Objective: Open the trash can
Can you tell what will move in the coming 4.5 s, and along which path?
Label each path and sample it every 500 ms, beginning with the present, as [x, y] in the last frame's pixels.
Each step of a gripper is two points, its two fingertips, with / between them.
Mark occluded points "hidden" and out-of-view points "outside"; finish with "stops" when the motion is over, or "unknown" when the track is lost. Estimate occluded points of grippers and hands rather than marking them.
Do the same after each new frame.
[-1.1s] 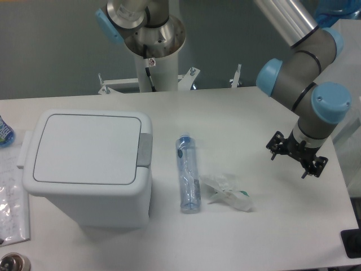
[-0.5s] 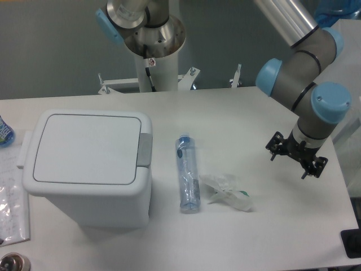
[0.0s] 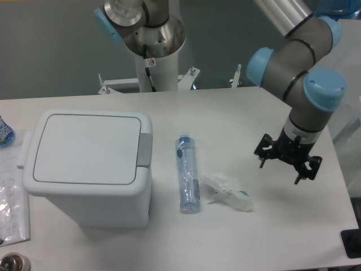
white trash can lid: [87, 149] [87, 149] [87, 149] [87, 149] [87, 149] [81, 146] [51, 133] [33, 126] stops
gripper: [299, 178]/[267, 165] [279, 190]/[242, 178] [257, 200]/[215, 188] [220, 185]/[176, 173] [196, 165]/[155, 153] [193, 166]/[153, 154] [192, 168]/[152, 156] [194, 170]/[153, 158] [213, 175]/[171, 165] [263, 179]/[222, 171]

